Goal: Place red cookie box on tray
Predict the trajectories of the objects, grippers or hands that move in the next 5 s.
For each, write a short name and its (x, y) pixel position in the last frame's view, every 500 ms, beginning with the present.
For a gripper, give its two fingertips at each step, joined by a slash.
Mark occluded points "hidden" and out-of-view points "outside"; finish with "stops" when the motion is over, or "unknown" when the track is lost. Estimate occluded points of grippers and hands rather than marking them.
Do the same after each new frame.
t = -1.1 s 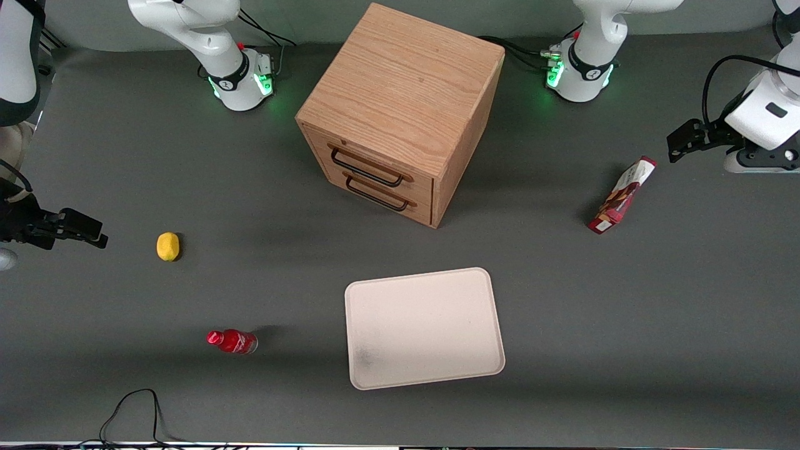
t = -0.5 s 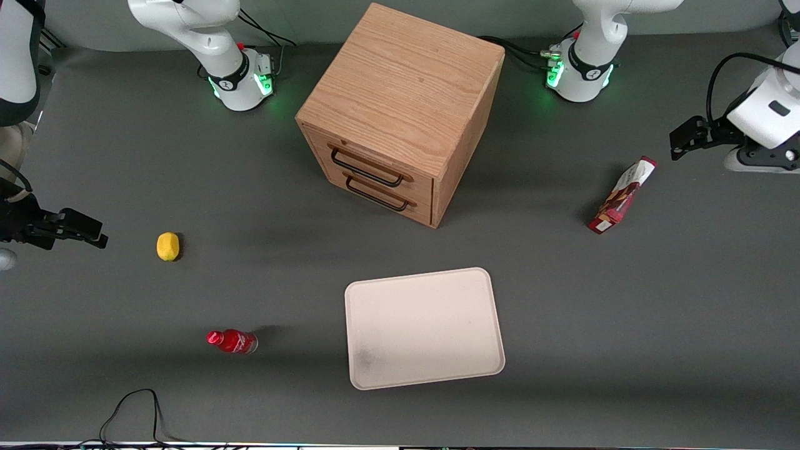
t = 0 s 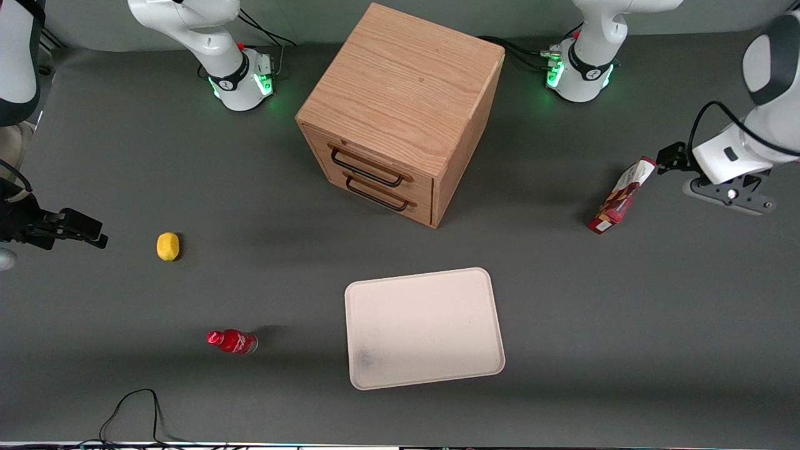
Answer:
red cookie box: (622, 195) (622, 195) (627, 196) (631, 197) (636, 199) (649, 217) (621, 257) (532, 305) (486, 315) stops
gripper: (661, 170)/(706, 183) (630, 185)/(664, 200) (613, 192)/(645, 206) (618, 196)/(633, 202) (633, 197)/(634, 198) (666, 211)/(668, 212) (621, 264)/(623, 264) (520, 322)/(522, 322) (485, 317)/(486, 317) (475, 323)/(500, 322) (495, 317)/(536, 313)

